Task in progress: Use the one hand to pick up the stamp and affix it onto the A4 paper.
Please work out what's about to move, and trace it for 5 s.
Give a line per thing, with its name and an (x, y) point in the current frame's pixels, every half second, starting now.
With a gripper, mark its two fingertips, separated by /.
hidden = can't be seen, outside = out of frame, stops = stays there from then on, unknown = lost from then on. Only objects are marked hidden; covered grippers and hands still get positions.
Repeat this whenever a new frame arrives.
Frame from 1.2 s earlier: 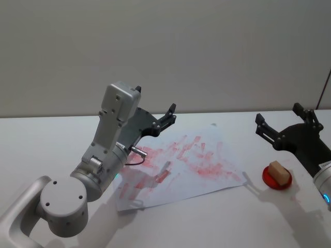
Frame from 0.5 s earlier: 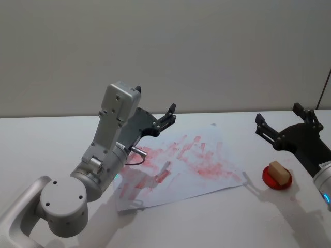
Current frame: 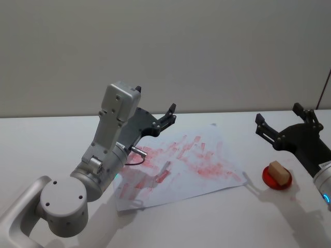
tan rectangular stamp: (279, 173) (279, 173) (279, 173) (279, 173) (279, 173) (279, 173) (279, 173) (279, 172) (277, 166) (257, 149) (237, 135)
robot's right gripper: (258, 118)/(293, 108) (262, 123)/(298, 113) (267, 150)/(303, 142) (272, 169)/(308, 162) (275, 176)/(309, 169) (265, 173)/(297, 163) (265, 169)/(286, 162) (271, 166)/(278, 164) (269, 163)/(276, 161) (251, 136)/(258, 133) (223, 131)/(229, 127)

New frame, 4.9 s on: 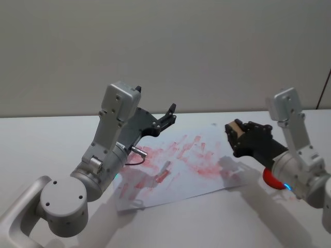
tan rectangular stamp: (238, 132) (231, 146) (225, 159) (226, 156) (233, 141) (240, 126) (277, 142) (293, 159) (289, 162) (285, 165) (282, 168)
robot's right gripper: (228, 128)/(235, 124) (214, 148)/(220, 144) (214, 159)/(220, 155) (213, 164)/(218, 160) (212, 153)/(218, 148) (232, 122)/(238, 118) (268, 138)/(275, 135) (284, 155)/(291, 152) (281, 162)/(288, 159) (275, 162)/(282, 159) (267, 164)/(285, 155)

